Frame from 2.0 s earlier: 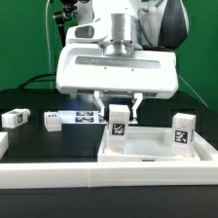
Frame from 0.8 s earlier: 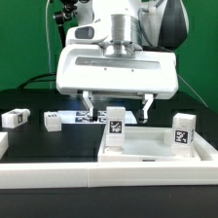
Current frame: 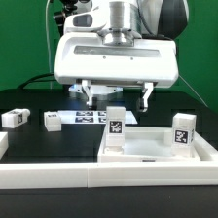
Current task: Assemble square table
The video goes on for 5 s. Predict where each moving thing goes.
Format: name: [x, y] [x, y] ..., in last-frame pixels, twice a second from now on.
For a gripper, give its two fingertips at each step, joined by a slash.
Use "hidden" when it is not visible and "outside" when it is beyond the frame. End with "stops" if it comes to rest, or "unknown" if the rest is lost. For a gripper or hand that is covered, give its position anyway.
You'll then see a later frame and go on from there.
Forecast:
white table leg: [115, 129] [115, 129] [115, 129] [115, 129] [116, 129] [117, 129] [119, 129] [123, 129] [124, 131] [124, 131] [122, 131]
white square tabletop: [147, 145] [147, 145] [147, 145] [147, 145] [149, 144] [149, 144] [151, 144] [154, 143] [155, 145] [154, 145] [153, 145]
white table leg: [183, 135] [183, 135] [183, 135] [183, 135] [184, 134] [185, 134] [187, 133] [191, 132] [193, 134] [191, 135] [190, 135]
gripper: [97, 108]/[137, 110] [107, 119]/[146, 116] [103, 120]/[142, 115] [99, 119]/[138, 114] [110, 117]/[127, 116] [110, 117]/[127, 116] [111, 117]/[129, 116] [108, 118]/[124, 118] [109, 119]/[120, 118] [109, 119]/[116, 119] [105, 119]/[128, 118]

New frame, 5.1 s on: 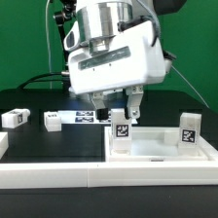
gripper: [104, 119]/[130, 118] [105, 120]/[141, 117] [102, 121]/[143, 118] [100, 122]/[140, 119] [110, 122]/[128, 120] [110, 122]/[128, 121] [111, 122]/[127, 122] [115, 121]/[124, 122] [121, 121]/[124, 122] [119, 119]/[126, 121] [107, 120]/[136, 119]

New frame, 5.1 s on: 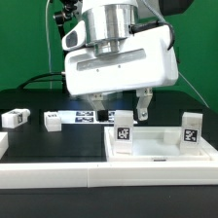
gripper: [105, 120]/[137, 119] [104, 123]/[144, 122] [105, 123]/[143, 122] [114, 123]/[132, 122] [113, 122]/[129, 122] [116, 121]/[125, 122] [120, 121]/[124, 122] [125, 121]/[123, 123] [124, 120]/[124, 123] [114, 121]/[136, 122] [113, 120]/[145, 121]

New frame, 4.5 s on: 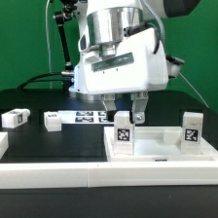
gripper: [114, 121]/[136, 122] [113, 120]/[145, 121] [112, 121]/[150, 121] [111, 122]/[144, 121] [116, 122]/[134, 121] [116, 121]/[133, 121] [116, 121]/[128, 122] [120, 120]/[126, 121] [125, 120]/[125, 122] [128, 120]/[125, 122] [126, 119]/[134, 124]

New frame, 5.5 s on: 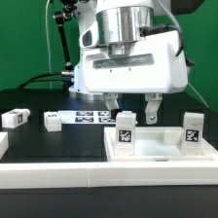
white table leg: [125, 134] [125, 134] [125, 134] [124, 134] [123, 134] [123, 134] [123, 134] [125, 134] [122, 134] [118, 135] [118, 135]
white table leg: [193, 134] [193, 134] [193, 134] [192, 134] [192, 134] [192, 131] [191, 128] [194, 132] [191, 135] [188, 136] [187, 136]
gripper: [119, 119]/[147, 122] [112, 121]/[149, 121] [104, 122]/[145, 121] [114, 122]/[132, 121] [114, 121]/[132, 121] [115, 121]/[129, 122] [120, 119]/[127, 121] [127, 120]/[128, 122] [126, 119]/[122, 121] [122, 120]/[116, 123] [126, 116]/[116, 120]

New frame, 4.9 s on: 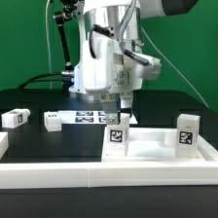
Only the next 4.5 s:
white table leg: [118, 135] [118, 135] [118, 135] [118, 135] [118, 135] [118, 135] [118, 135] [119, 136] [122, 137] [122, 137]
white table leg: [187, 136] [187, 136] [187, 136] [187, 136] [187, 136] [187, 136] [187, 136] [189, 136] [192, 137] [192, 137]
gripper: [124, 119]/[116, 123] [132, 103]/[122, 105] [133, 104]/[129, 107] [140, 108]/[141, 112] [142, 110]/[144, 114] [139, 119]/[141, 125] [138, 129]/[141, 138] [136, 137]/[137, 141] stops

